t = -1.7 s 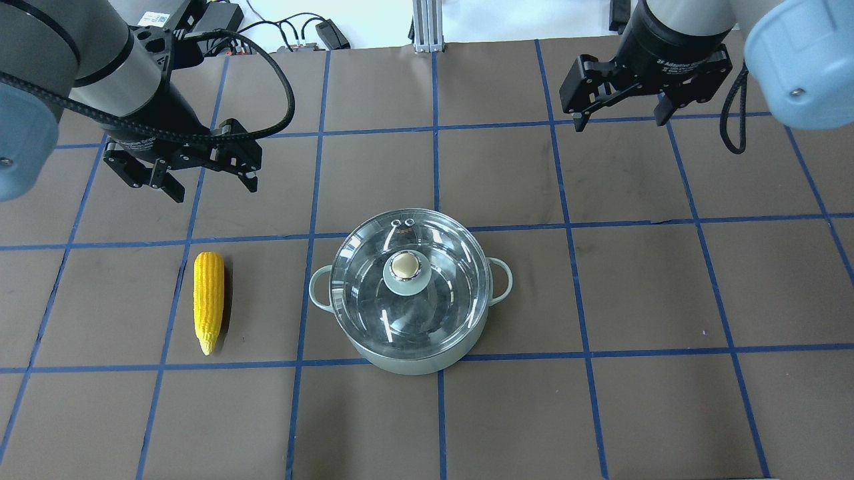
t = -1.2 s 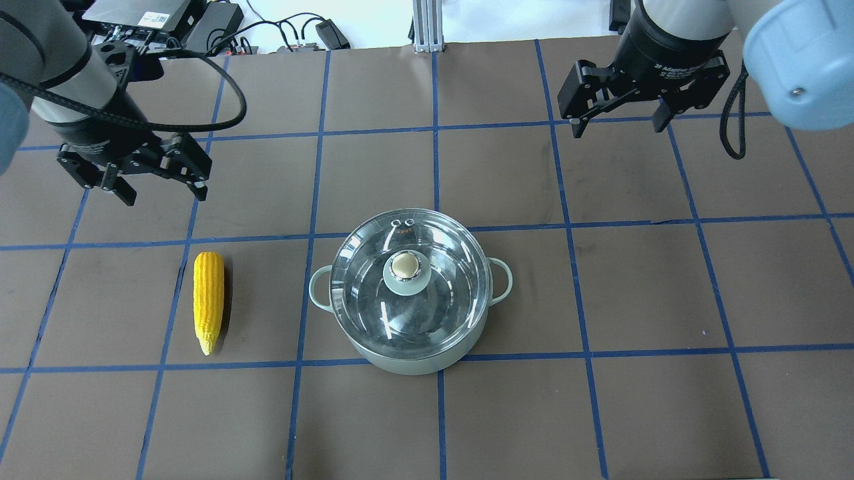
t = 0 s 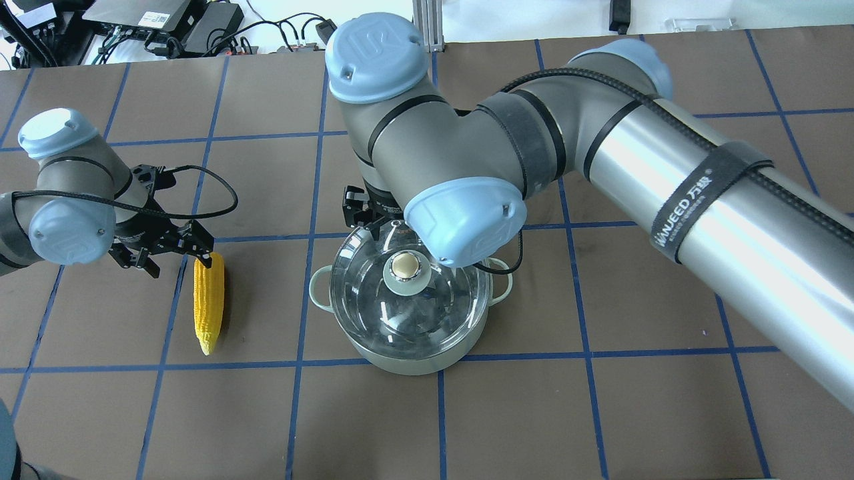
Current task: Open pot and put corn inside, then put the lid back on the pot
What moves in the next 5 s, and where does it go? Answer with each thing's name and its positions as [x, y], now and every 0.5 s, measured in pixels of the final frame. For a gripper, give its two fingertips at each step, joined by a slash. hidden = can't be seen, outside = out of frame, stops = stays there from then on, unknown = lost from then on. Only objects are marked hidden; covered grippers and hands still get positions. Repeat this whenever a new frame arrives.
yellow corn cob: [208, 301] [211, 303] [213, 304] [215, 309] [213, 321] [203, 324] [193, 305] [221, 295] [260, 297] [313, 296] [366, 295]
glass pot lid with knob: [410, 283] [410, 283] [410, 283] [410, 283] [410, 283] [409, 282] [408, 280] [419, 269] [501, 222] [552, 209] [601, 199]
robot's left gripper: [159, 273]/[208, 264] [175, 285]/[221, 274] [180, 285]/[226, 274] [190, 294]/[227, 284] [207, 306]/[226, 300] [196, 314]/[213, 309] [183, 284]/[200, 280] [211, 268]/[230, 265] [249, 270]/[267, 268] [297, 258]/[317, 256] [351, 262]/[371, 260]
robot's right gripper: [381, 234]/[444, 236] [383, 260]/[442, 264] [386, 264]/[441, 267] [390, 269]/[431, 272] [393, 270]/[425, 272] [392, 267]/[424, 269] [393, 264]/[426, 267] [401, 251]/[436, 254] [482, 203]/[519, 204] [564, 177]/[604, 175] [584, 177]/[625, 175]

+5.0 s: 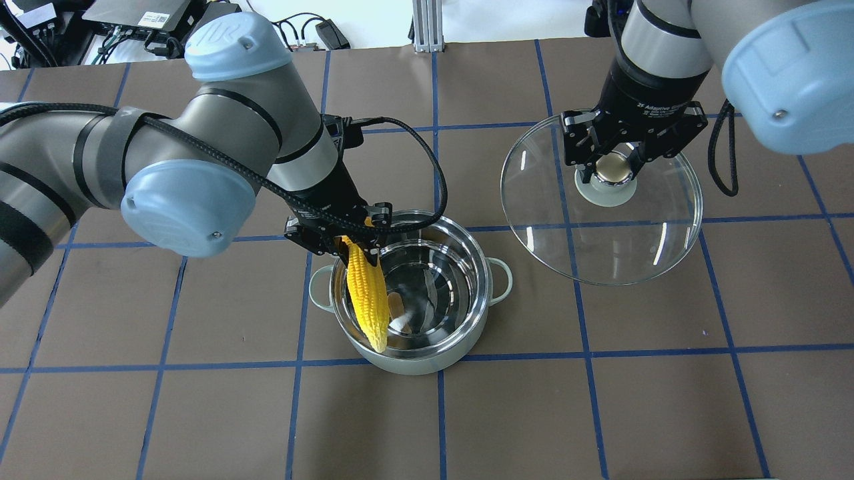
yellow corn cob: [367, 295] [385, 288] [399, 283] [407, 287] stops
glass pot lid with knob: [602, 199] [603, 199] [603, 199] [603, 199] [602, 199] [602, 199] [601, 199] [582, 204] [554, 211] [482, 243] [407, 277]
robot's left gripper: [352, 263]/[372, 260] [374, 257]/[393, 256] [390, 257]/[408, 257] [389, 236]/[423, 234] [378, 230]/[434, 226] [357, 223]/[414, 224] [263, 174]/[327, 177] [154, 133]/[224, 142] [140, 129]/[213, 137] [148, 131]/[219, 138] [148, 131]/[219, 138]
robot's right gripper: [585, 178]/[626, 175] [586, 177]/[627, 175] [586, 177]/[627, 174] [586, 178]/[627, 175] [586, 178]/[627, 175] [585, 178]/[626, 175] [584, 179]/[626, 175] [583, 179]/[625, 176] [540, 191]/[580, 188] [424, 233]/[460, 232] [390, 260]/[424, 259]

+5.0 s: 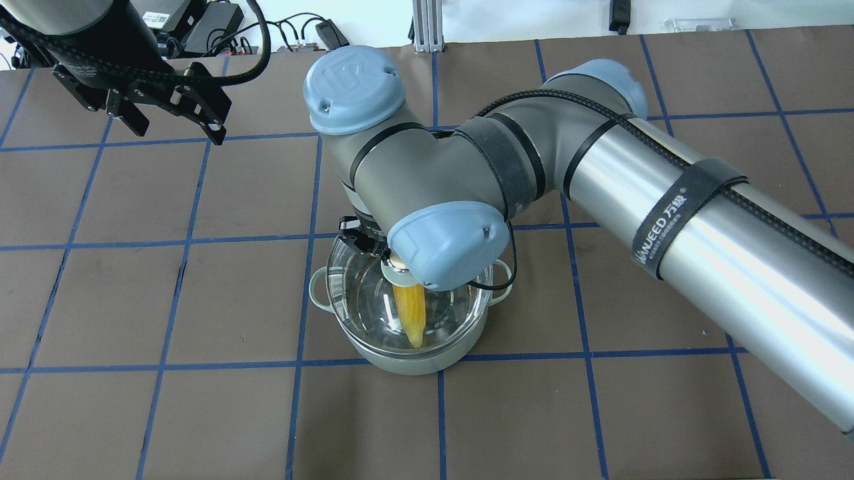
robot's left gripper: [148, 131]/[219, 138] [158, 130]/[228, 136] [157, 133]/[228, 136] [151, 124]/[223, 126] [148, 120]/[221, 120] stops

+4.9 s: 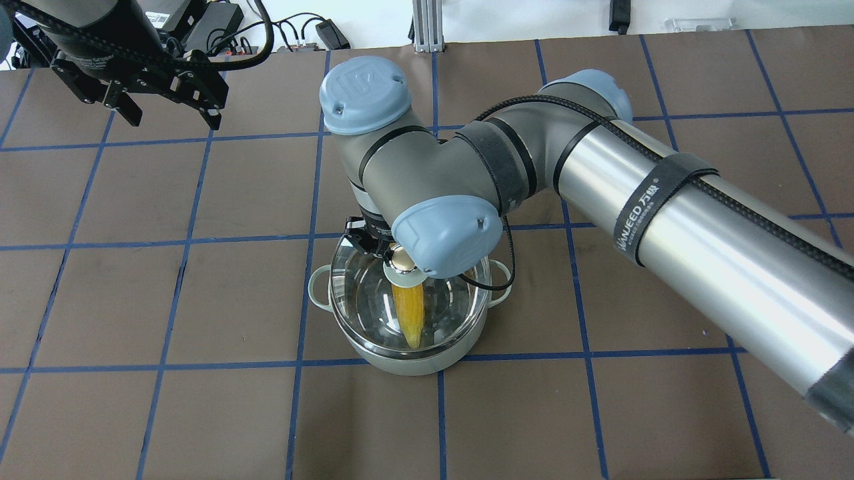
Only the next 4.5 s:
robot's right gripper: [393, 262]/[425, 263] [392, 263]/[424, 264] [393, 264]/[425, 265] [393, 264]/[425, 265] [391, 265]/[423, 266] [393, 270]/[425, 272] [391, 274]/[423, 275] [380, 267]/[434, 269] [389, 238]/[452, 242] [496, 167]/[568, 171]

